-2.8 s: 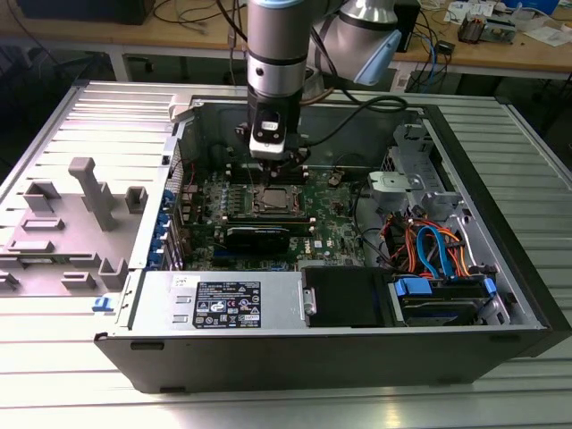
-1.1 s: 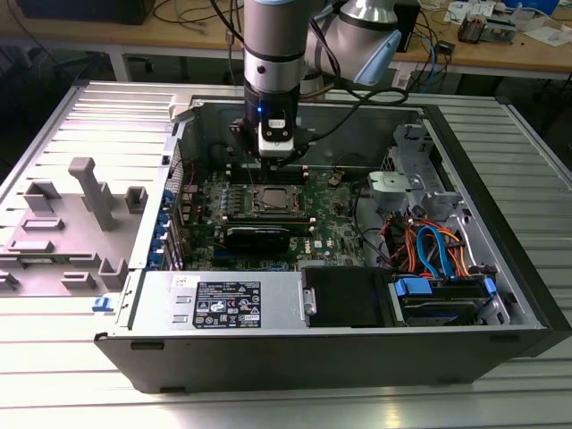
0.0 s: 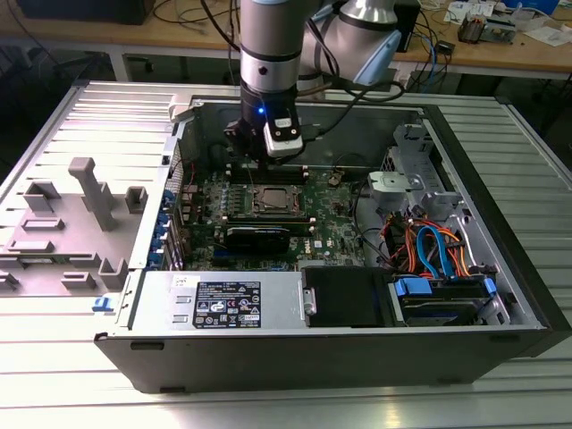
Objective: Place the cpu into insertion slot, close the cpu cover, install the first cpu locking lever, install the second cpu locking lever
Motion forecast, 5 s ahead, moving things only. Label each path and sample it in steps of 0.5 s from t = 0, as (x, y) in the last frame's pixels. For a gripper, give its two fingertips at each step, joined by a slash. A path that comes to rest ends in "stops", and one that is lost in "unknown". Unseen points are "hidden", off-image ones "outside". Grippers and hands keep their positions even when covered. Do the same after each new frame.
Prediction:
gripper: (264, 176)/(263, 176) (255, 176)/(255, 176) (254, 176)/(254, 176) (254, 176)/(254, 176) (253, 176)/(253, 176) (253, 176)/(253, 176) (252, 176)/(252, 176) (251, 176)/(250, 176) (245, 176)/(245, 176) (239, 176)/(239, 176) (237, 176)/(237, 176)

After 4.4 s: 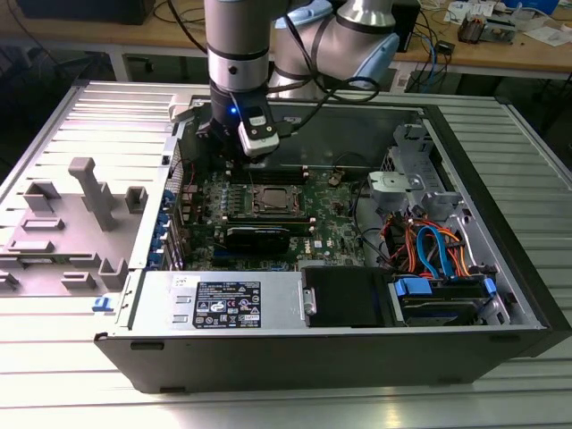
metal CPU locking lever: (250, 177) (250, 177) (250, 177) (250, 177) (250, 177) (251, 177) (251, 177) (251, 177) (255, 177) (261, 177) (266, 178)
gripper: (240, 176)/(240, 176) (237, 176)/(237, 176) (236, 173)/(236, 173) (236, 168)/(236, 168) (237, 166)/(236, 166) (237, 166)/(236, 166) (237, 165)/(237, 165) (241, 164)/(240, 164) (245, 163)/(245, 163) (250, 163)/(249, 163) (257, 164)/(257, 164)

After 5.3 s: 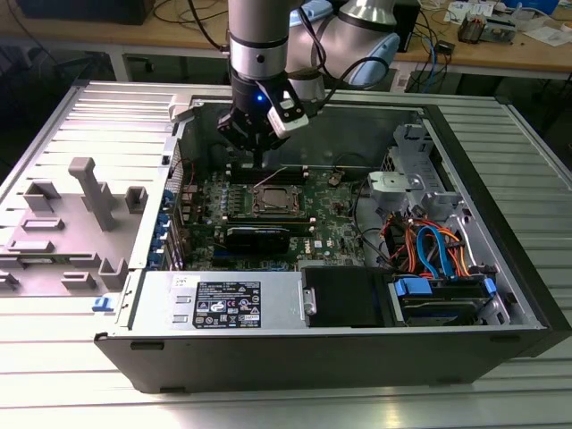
gripper: (258, 165)/(257, 165) (258, 165)/(258, 165) (258, 166)/(258, 166) (258, 166)/(258, 166) (259, 168)/(259, 168) (261, 169)/(260, 169) (263, 169)/(263, 169) (266, 170)/(266, 170) (268, 171)/(268, 171) (271, 173)/(270, 173) (273, 174)/(273, 174)

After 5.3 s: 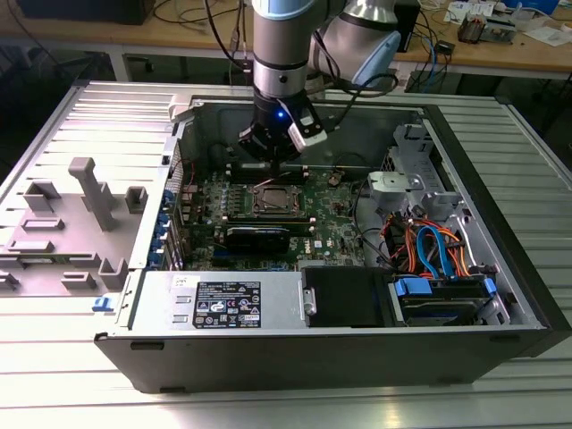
gripper: (274, 175)/(274, 175) (278, 176)/(278, 176) (281, 177)/(280, 177) (283, 179)/(283, 179) stops

